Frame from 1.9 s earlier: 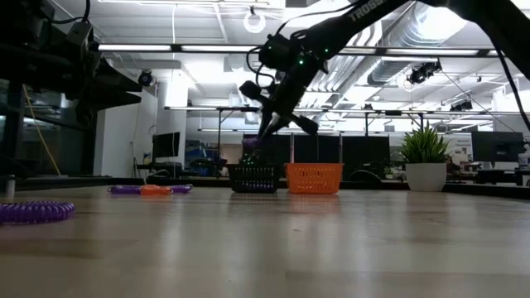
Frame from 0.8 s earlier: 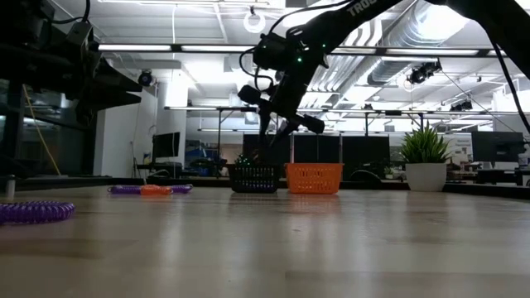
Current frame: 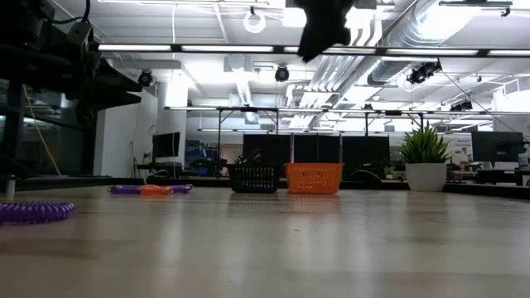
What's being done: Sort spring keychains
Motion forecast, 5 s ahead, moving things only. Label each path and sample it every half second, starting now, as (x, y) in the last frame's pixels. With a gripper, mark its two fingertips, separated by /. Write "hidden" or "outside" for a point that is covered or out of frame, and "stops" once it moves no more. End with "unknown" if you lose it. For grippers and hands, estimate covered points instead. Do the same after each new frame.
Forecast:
robot's left gripper: (140, 101)/(142, 91) (140, 101)/(142, 91) (140, 101)/(142, 91) (140, 101)/(142, 91) (140, 101)/(142, 91) (140, 101)/(142, 91) (140, 101)/(142, 91) (140, 100)/(141, 90) (137, 97)/(136, 88) (130, 122)/(136, 116) (137, 145)/(146, 142)
robot's right gripper: (300, 58)/(304, 64) (316, 34)/(319, 44) (375, 63)/(377, 76) (422, 8)/(411, 25) (416, 67)/(408, 79) (414, 86)/(408, 96) stops

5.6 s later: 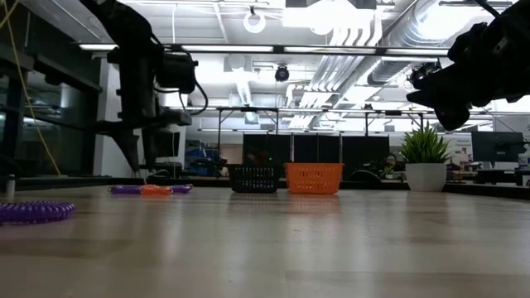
orange spring keychain: (151, 188) (151, 188) (151, 188) (151, 188) (158, 179) (191, 145) (237, 118) (276, 120) (297, 131) (301, 156) (305, 187)
robot's left gripper: (140, 171)/(153, 170) (140, 186)/(153, 186) (137, 197)/(150, 198) (139, 199)/(144, 199) (146, 190)/(148, 191) (186, 147)/(188, 146) (234, 117)/(236, 116) (276, 122)/(278, 122) (295, 131)/(296, 131) (293, 137)/(297, 135) (291, 139)/(303, 132)

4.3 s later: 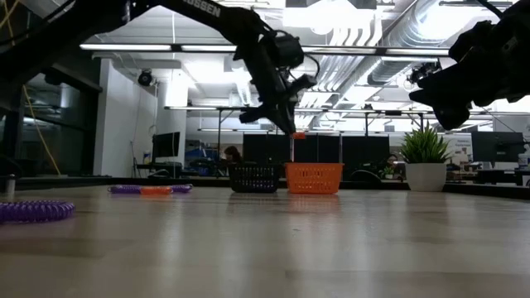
orange spring keychain: (299, 136) (305, 187) stops
orange spring keychain: (156, 190) (156, 190) (156, 190) (156, 190) (156, 190) (156, 190) (156, 190) (156, 190) (156, 190) (155, 190) (168, 164)
robot's left gripper: (293, 137)/(295, 136) (293, 138)/(305, 132) (261, 136)/(273, 132) (222, 121)/(234, 121) (181, 138)/(196, 136) (163, 167)/(170, 165) (156, 176)/(158, 176) (158, 180)/(157, 181) (157, 194)/(154, 196) (152, 201)/(151, 202) (168, 171)/(168, 171)

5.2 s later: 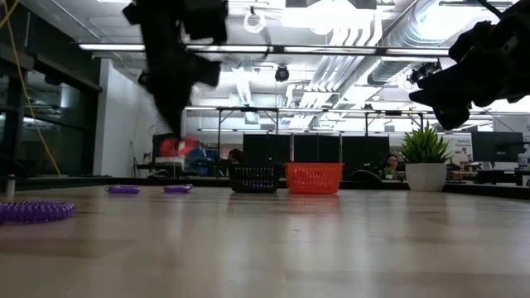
orange spring keychain: (179, 147) (237, 100) (269, 118) (301, 137) (314, 157) (315, 179) (315, 184) stops
robot's left gripper: (185, 142)/(185, 141) (239, 96)/(239, 96) (277, 111)/(277, 111) (315, 127)/(315, 127) (316, 136)/(322, 133) (299, 138)/(307, 135) (247, 135)/(255, 134) (166, 161)/(174, 161) (122, 177)/(127, 180) (123, 182)/(129, 184) (123, 193)/(129, 196)

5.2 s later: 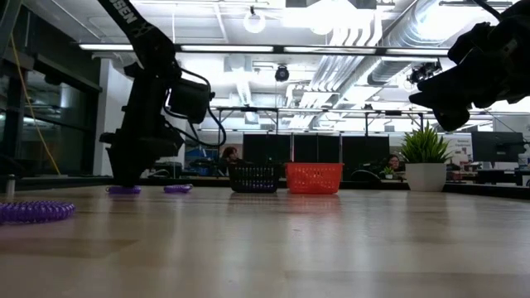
purple spring keychain: (124, 190) (124, 190) (142, 184) (187, 153) (233, 128) (244, 148) (254, 168) (258, 175) stops
robot's left gripper: (123, 194)/(129, 197) (122, 194)/(128, 197) (127, 195)/(128, 195) (189, 146)/(189, 146) (232, 128)/(232, 128) (255, 143)/(255, 143) (250, 146)/(257, 145) (225, 136)/(234, 135) (183, 150)/(192, 149) (163, 177)/(173, 178) (169, 184)/(180, 184)

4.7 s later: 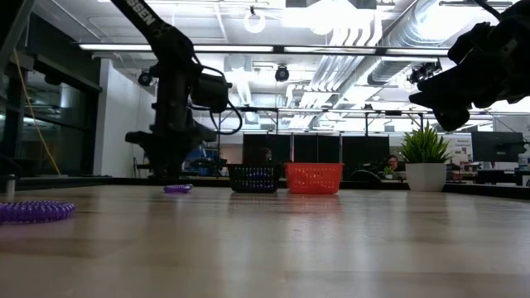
purple spring keychain: (178, 189) (178, 189) (180, 186) (192, 170) (203, 154) (235, 145) (255, 142) (258, 151) (259, 165) (258, 173) (258, 173)
robot's left gripper: (164, 183)/(174, 183) (169, 193)/(179, 193) (167, 197)/(174, 198) (172, 192)/(174, 192) (201, 151)/(203, 150) (236, 128)/(238, 127) (254, 141)/(256, 140) (254, 142)/(256, 142) (251, 143)/(258, 141) (241, 134)/(249, 133) (236, 117)/(243, 114)

